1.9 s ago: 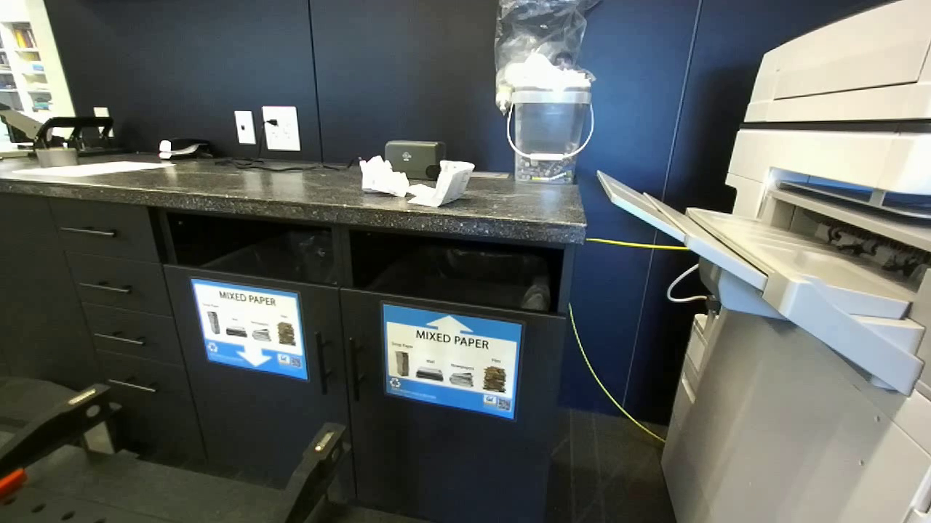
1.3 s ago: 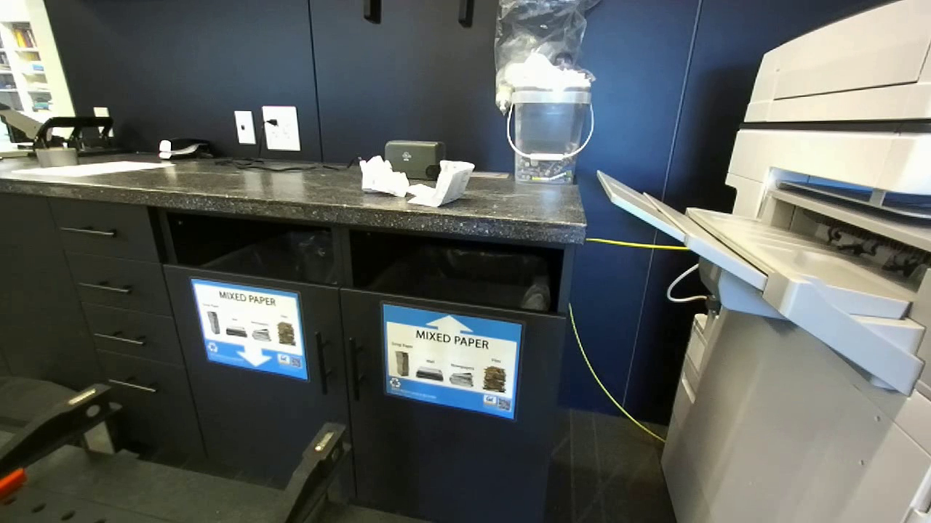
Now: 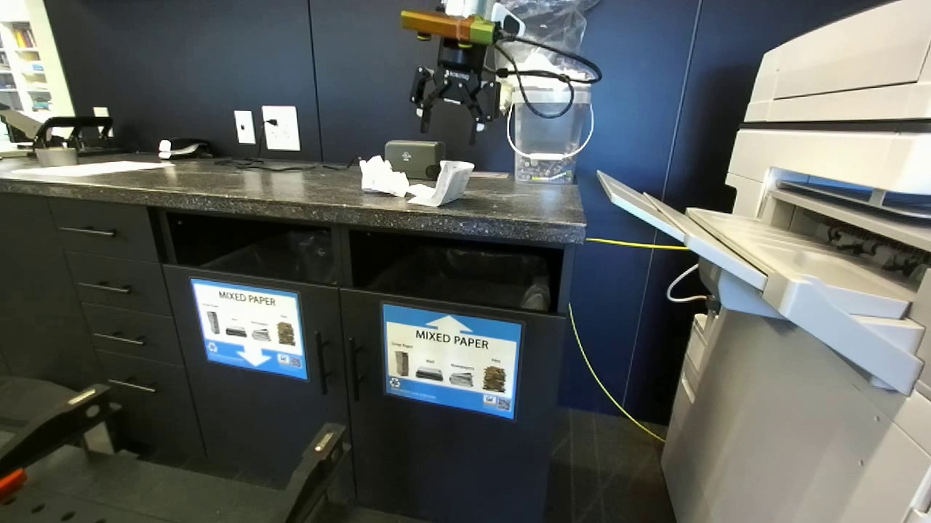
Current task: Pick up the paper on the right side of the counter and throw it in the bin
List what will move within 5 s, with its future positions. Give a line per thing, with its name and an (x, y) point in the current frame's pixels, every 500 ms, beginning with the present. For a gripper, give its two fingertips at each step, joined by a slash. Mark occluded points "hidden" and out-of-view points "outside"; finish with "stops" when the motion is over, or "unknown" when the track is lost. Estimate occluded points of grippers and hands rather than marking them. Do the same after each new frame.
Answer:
folded white paper: (444, 185) (444, 185) (444, 185) (443, 185) (442, 185) (441, 186) (440, 187) (432, 190) (424, 197) (408, 216) (372, 263)
gripper: (473, 145)/(428, 135) (470, 175)/(428, 163) (474, 186)/(434, 173) (477, 187)/(437, 174) (479, 187)/(438, 174) (468, 191)/(447, 184) (458, 189)/(457, 189) (450, 192)/(450, 191) (444, 199)/(443, 199) (433, 211)/(433, 211) (389, 251)/(388, 251)

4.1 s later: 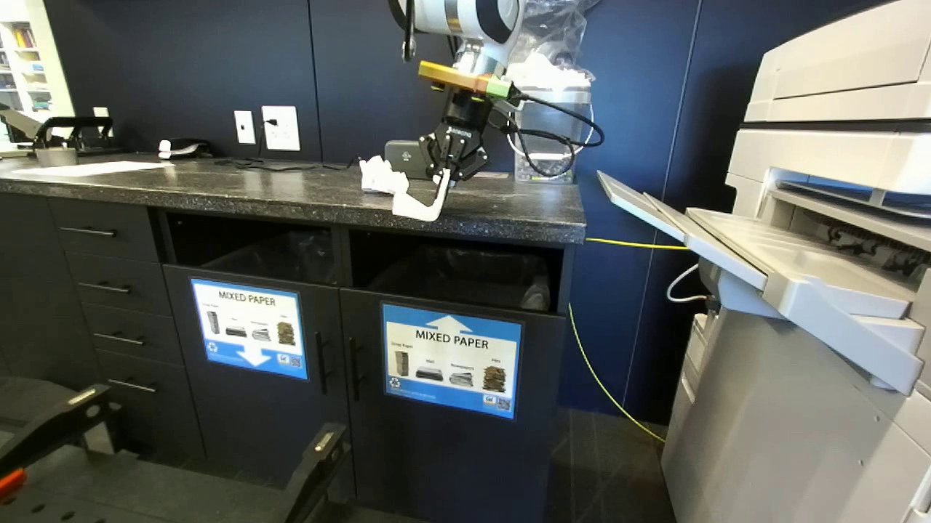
folded white paper: (422, 199) (402, 224) (361, 276) (337, 316) (378, 308) (422, 293) hidden hidden hidden hidden hidden
gripper: (442, 201)/(442, 201) (425, 218)/(424, 218) (374, 268)/(373, 268) (356, 304)/(355, 304) (400, 293)/(399, 293) (443, 282)/(443, 282) (460, 283)/(459, 283) (452, 272)/(452, 272) (439, 270)/(439, 269) (442, 270)/(442, 269) (449, 283)/(441, 265)

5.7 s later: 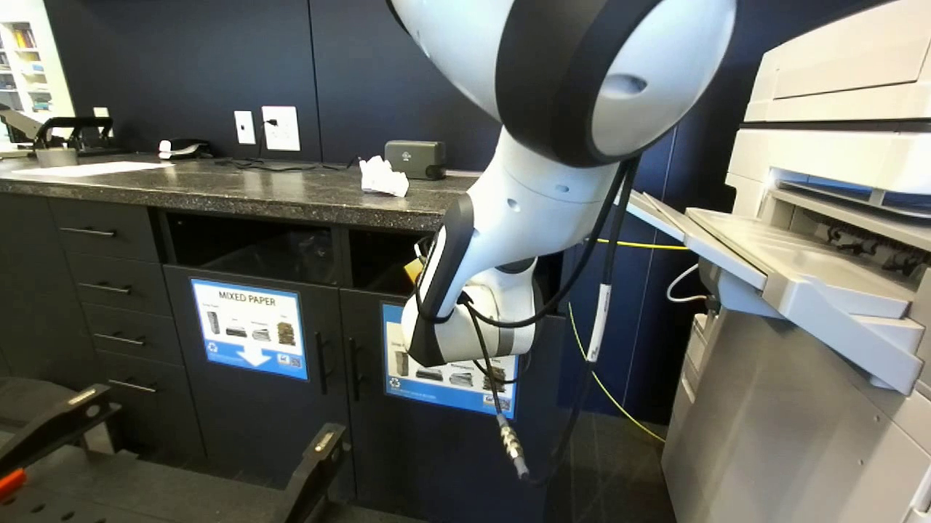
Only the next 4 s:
gripper: (457, 286)/(446, 268) (501, 294)/(484, 279) (513, 288)/(492, 280) (460, 291)/(433, 289) (400, 352)/(362, 356) (374, 337)/(335, 335) (365, 216)/(325, 220) (327, 55)/(277, 69) outside

